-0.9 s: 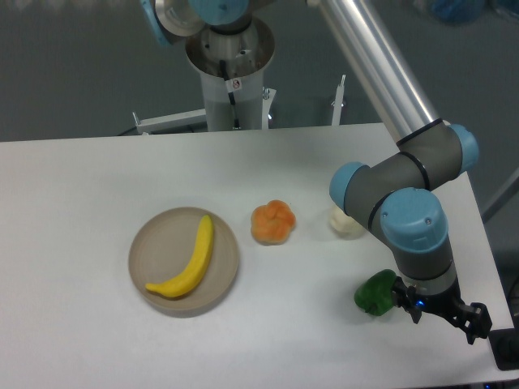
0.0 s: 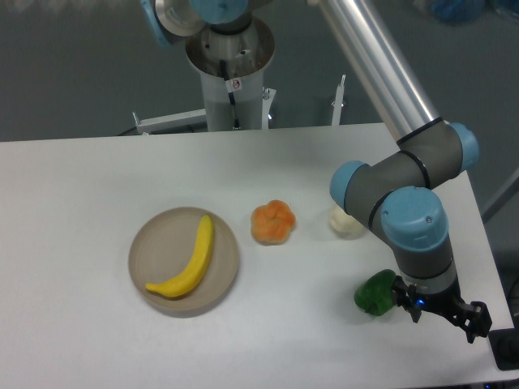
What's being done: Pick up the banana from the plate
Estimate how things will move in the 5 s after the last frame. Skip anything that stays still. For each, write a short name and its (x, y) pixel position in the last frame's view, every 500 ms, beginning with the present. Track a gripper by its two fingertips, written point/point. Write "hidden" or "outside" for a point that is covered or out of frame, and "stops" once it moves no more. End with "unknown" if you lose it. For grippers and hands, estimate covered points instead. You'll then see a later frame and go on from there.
yellow banana: (190, 264) (190, 264) (190, 264) (190, 264) (190, 264) (190, 264) (190, 264) (190, 264) (214, 264) (242, 264) (270, 263)
gripper: (470, 338)/(419, 318) (470, 333)/(418, 315) (441, 306)/(389, 290) (355, 276)/(308, 261) (275, 261)/(234, 244) (233, 260)/(193, 245) (222, 262)/(184, 248) (212, 263)/(188, 254) (208, 262)/(192, 256) (216, 269)/(199, 264) (285, 263)/(268, 256)

